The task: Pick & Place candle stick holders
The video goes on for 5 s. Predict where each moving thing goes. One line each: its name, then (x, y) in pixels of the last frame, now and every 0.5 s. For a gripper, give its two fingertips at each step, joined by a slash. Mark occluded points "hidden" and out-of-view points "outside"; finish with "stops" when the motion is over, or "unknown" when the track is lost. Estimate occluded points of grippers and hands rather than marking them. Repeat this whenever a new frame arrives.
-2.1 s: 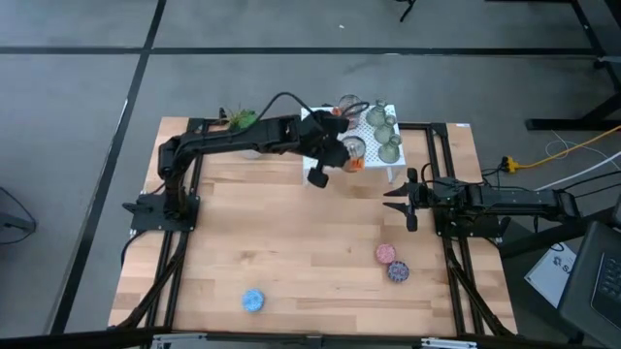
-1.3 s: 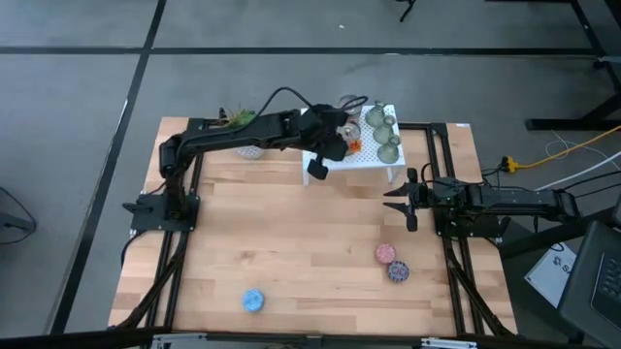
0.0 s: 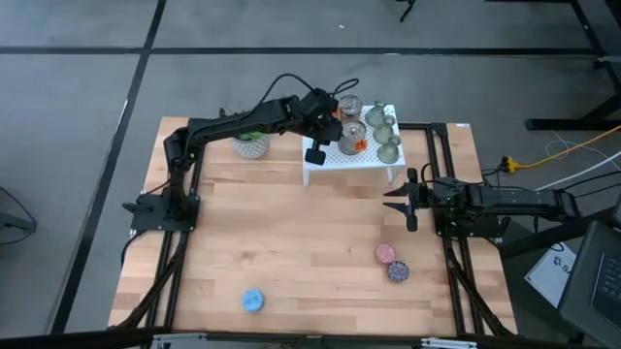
light blue candle tin: (252, 301) (252, 301) (252, 301) (252, 301) (252, 301) (252, 301) (252, 301) (252, 301) (252, 300) (253, 299) (256, 288)
robot's left gripper: (339, 138)/(339, 138) (336, 166)/(336, 166) (321, 172)/(321, 172) (317, 186)/(317, 186) (322, 211)/(322, 211) (299, 272)/(299, 272) (262, 308)/(261, 311) (253, 312)/(251, 326) (256, 304)/(252, 323) (251, 295)/(250, 316) (256, 281)/(256, 301)

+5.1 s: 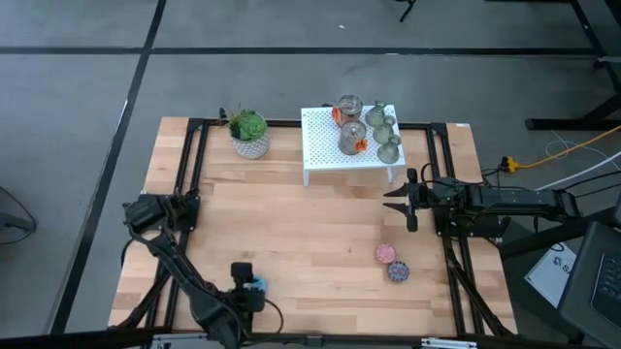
light blue candle tin: (256, 286) (269, 274) hidden hidden hidden hidden hidden hidden hidden hidden hidden
robot's left gripper: (257, 280)/(258, 299) (272, 269)/(272, 288) (308, 263)/(305, 282) (318, 253)/(313, 272) (288, 255)/(281, 273) (293, 254)/(287, 274) (289, 247)/(282, 271) (275, 248)/(268, 270) (275, 249)/(269, 272) (275, 252)/(271, 270) (278, 249)/(274, 268)

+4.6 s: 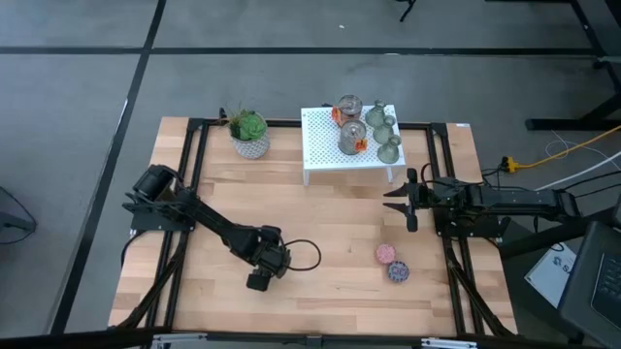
light blue candle tin: hidden hidden hidden (299, 195) (310, 155) (316, 140) stops
robot's left gripper: (275, 252)/(271, 270) (278, 248)/(274, 267) (286, 228)/(285, 247) (303, 187)/(307, 206) (310, 146)/(316, 164) (315, 132)/(323, 147) (319, 132)/(327, 150) (322, 126)/(330, 147) (321, 145)/(326, 162) (321, 161)/(322, 165) (322, 165)/(322, 165)

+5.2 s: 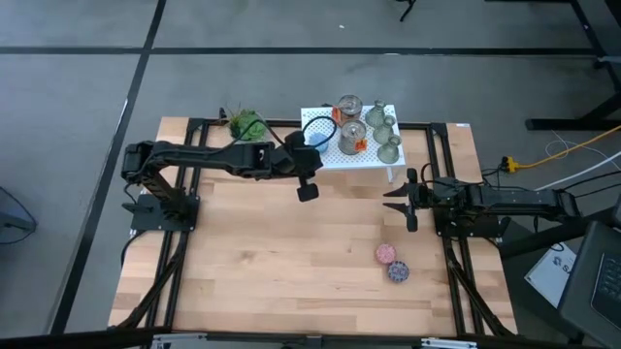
light blue candle tin: (318, 143) (318, 143) (318, 143) (318, 139) (318, 135) (319, 127) (320, 121) stops
robot's left gripper: (322, 165)/(322, 165) (325, 169)/(325, 169) (324, 167)/(324, 167) (321, 157)/(321, 157) (318, 146)/(318, 146) (320, 136)/(320, 136) (319, 133)/(319, 133) (326, 147)/(326, 147) (325, 181)/(325, 181) (320, 214)/(320, 214) (324, 225)/(324, 225)

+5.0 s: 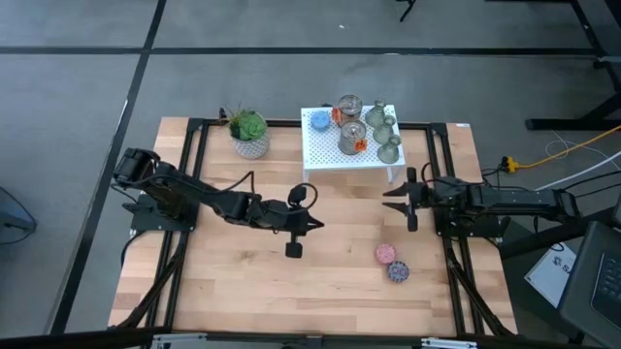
pink candle tin: (385, 254) (385, 254) (385, 254) (385, 254) (385, 254) (372, 256) (348, 261) (324, 270) (312, 276) stops
robot's left gripper: (324, 225)/(324, 225) (325, 216)/(325, 216) (325, 216)/(325, 216) (324, 215)/(324, 215) (319, 217)/(319, 219) (303, 226)/(303, 234) (300, 236)/(300, 245) (296, 251)/(295, 260) (292, 265)/(290, 275) (312, 261)/(310, 269) (318, 283)/(318, 283)
robot's right gripper: (383, 204)/(383, 195) (385, 206)/(383, 198) (390, 222)/(387, 214) (399, 246)/(397, 239) (403, 249)/(402, 241) (384, 254)/(383, 246) (355, 256)/(353, 248) (333, 268)/(329, 261) (331, 273)/(326, 266) (364, 273)/(358, 265) (380, 279)/(374, 271)

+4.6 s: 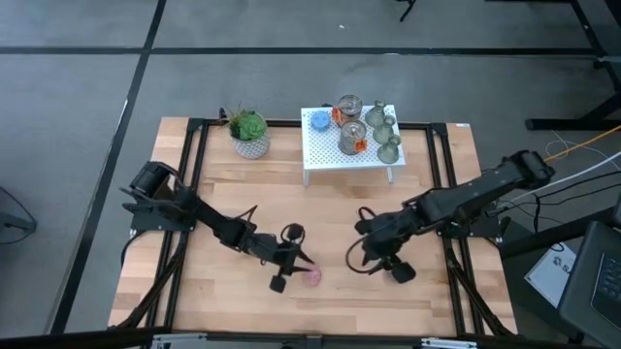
pink candle tin: (310, 276) (310, 274) (307, 267) (294, 246) (281, 230) (278, 229) hidden hidden (278, 228) stops
dark blue patterned candle tin: (398, 271) (398, 271) (398, 271) (398, 271) (398, 271) (396, 271) (377, 269) (337, 264) (305, 261) (297, 262) (297, 262)
robot's left gripper: (314, 265)/(312, 271) (317, 281)/(317, 281) (311, 270)/(311, 270) (291, 242)/(291, 242) (282, 225)/(282, 225) (291, 222)/(291, 230) (297, 226)/(296, 235) (303, 241)/(302, 250) (308, 254)/(306, 263) (302, 261)/(300, 269) (300, 258)/(299, 266)
robot's right gripper: (369, 274)/(363, 265) (383, 281)/(377, 272) (392, 279)/(387, 270) (397, 265)/(394, 256) (408, 263)/(408, 254) (419, 279)/(419, 270) (394, 277)/(394, 268) (350, 268)/(349, 260) (314, 256)/(313, 248) (318, 264)/(314, 255) (354, 256)/(349, 248)

